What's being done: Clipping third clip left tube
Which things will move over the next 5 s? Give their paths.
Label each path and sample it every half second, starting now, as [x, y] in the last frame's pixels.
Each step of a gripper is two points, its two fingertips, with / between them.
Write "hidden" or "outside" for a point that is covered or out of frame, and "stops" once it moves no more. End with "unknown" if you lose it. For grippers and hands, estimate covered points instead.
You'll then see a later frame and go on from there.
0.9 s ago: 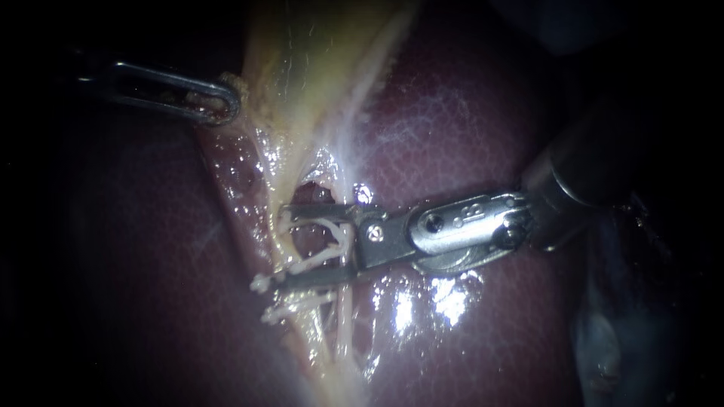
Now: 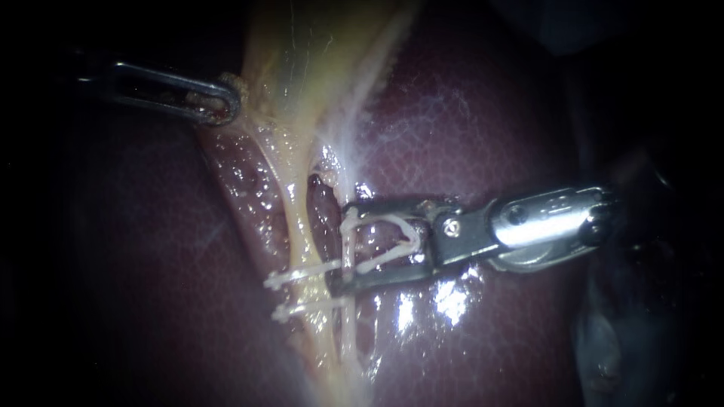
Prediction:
white surgical clip: [382, 240] [366, 238] [349, 236] [340, 235] [363, 237] [392, 233] [370, 235] [349, 237] [318, 235] [288, 219] [279, 203]
right gripper: [344, 210]/[329, 283] [329, 211]/[317, 277] [315, 211]/[305, 272] [307, 213]/[300, 269] [330, 218]/[329, 272] [355, 215]/[358, 268] [334, 217]/[331, 270] [315, 220]/[312, 272] [285, 220]/[281, 269] [251, 203]/[249, 249] [239, 189]/[239, 234]

